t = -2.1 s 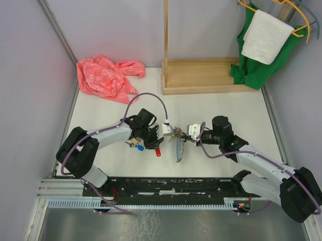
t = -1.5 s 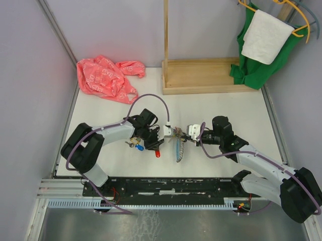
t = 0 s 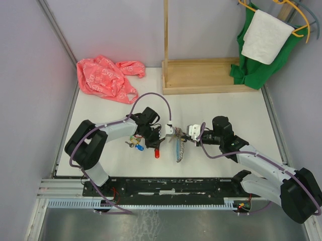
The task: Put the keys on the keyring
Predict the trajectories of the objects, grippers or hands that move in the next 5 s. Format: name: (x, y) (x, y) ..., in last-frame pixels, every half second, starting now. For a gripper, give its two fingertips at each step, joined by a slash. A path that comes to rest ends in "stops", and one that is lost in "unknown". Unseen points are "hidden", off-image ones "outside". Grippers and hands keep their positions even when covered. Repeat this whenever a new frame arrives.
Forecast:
key with red tag: (157, 152) (158, 148) (159, 143) (159, 139) stops
robot's left gripper: (159, 149)/(159, 149) (159, 140)/(159, 140) (156, 135)/(156, 135) (156, 135)/(158, 136) (158, 129)/(162, 131) (160, 134)/(163, 135) (163, 136)/(165, 137) (163, 137)/(165, 138) stops

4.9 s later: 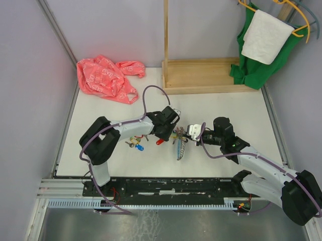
key with red tag: (160, 141) (159, 141) (156, 144) (152, 140) (152, 140) (152, 140) hidden hidden (157, 134) hidden hidden
robot's left gripper: (164, 138)/(167, 139) (162, 136)/(162, 136) (156, 139)/(156, 139) (153, 134)/(153, 134) (147, 133)/(153, 133) (147, 141)/(153, 140) (150, 143)/(156, 143) (163, 137)/(169, 137) (154, 130)/(160, 132) (151, 135)/(154, 138) (152, 135)/(154, 137)

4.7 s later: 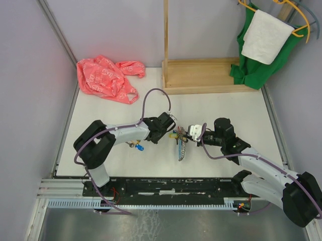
key with red tag: hidden hidden hidden hidden hidden (166, 136) (167, 137) (170, 139) (172, 141) stops
robot's left gripper: (151, 136)/(154, 138) (153, 135)/(154, 136) (155, 136)/(155, 136) (158, 141)/(158, 141) (160, 138)/(160, 138) (164, 134)/(164, 134) (169, 136)/(169, 136) (170, 137)/(170, 137) (172, 140)/(172, 140) stops

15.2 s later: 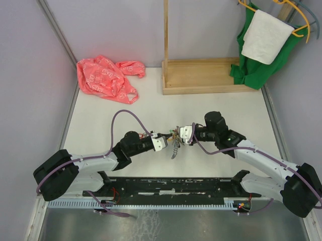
robot's left gripper: (172, 134)/(172, 134) (172, 134)/(172, 134) (173, 134)/(173, 134) (173, 134)/(173, 134) (172, 133)/(172, 133) (170, 132)/(171, 136) (166, 129)/(168, 135) (170, 133)/(172, 138) (172, 134)/(173, 136) (173, 136)/(173, 137) (174, 138)/(174, 138)

